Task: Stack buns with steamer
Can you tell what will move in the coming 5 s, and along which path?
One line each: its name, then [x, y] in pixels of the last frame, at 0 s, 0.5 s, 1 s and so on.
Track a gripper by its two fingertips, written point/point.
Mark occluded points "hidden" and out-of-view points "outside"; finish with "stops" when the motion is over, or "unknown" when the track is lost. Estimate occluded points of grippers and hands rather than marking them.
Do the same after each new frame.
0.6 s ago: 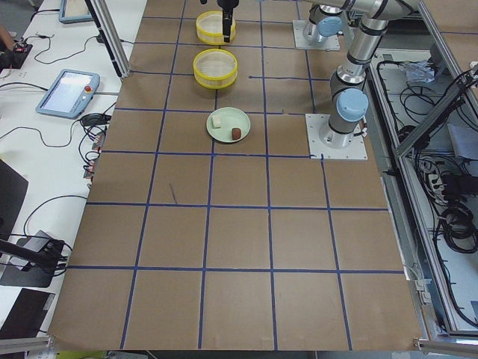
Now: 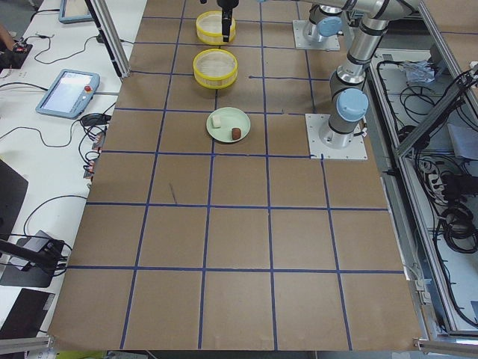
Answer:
white bun: [216, 121] [216, 121] [216, 121] [216, 121] [216, 119] [215, 109] [211, 89] [207, 69] hidden hidden hidden
yellow steamer basket: [216, 28] [216, 28] [216, 28] [216, 28] [216, 28] [215, 25] [213, 19] [210, 14] [209, 22] [208, 32] [209, 41]
left gripper: outside outside outside [215, 9]/[215, 5] [217, 16]/[217, 13] [217, 17]/[217, 14] [215, 11]/[215, 8] [213, 4]/[213, 2] [213, 11]/[213, 9] [214, 21]/[214, 18] [215, 29]/[215, 27]
right gripper: [226, 42]/[226, 37] [222, 72]/[223, 66] [218, 102]/[219, 95] [215, 127]/[216, 120] [216, 124]/[216, 118] [214, 114]/[215, 108] [211, 92]/[212, 87] [207, 71]/[208, 66] [214, 89]/[215, 84] [223, 113]/[223, 108] [229, 127]/[228, 121]

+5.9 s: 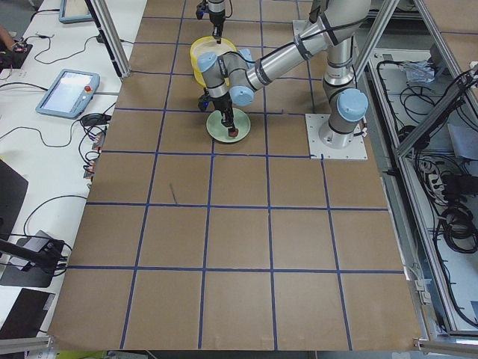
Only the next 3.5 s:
brown bun: [233, 132] hidden hidden hidden hidden hidden [226, 57] [226, 57]
right gripper: [233, 136]/[232, 129] [229, 109]/[229, 103] [226, 82]/[225, 76] [222, 58]/[222, 52] [219, 53]/[219, 48] [215, 49]/[215, 44] [215, 47]/[215, 42] [223, 49]/[223, 45]

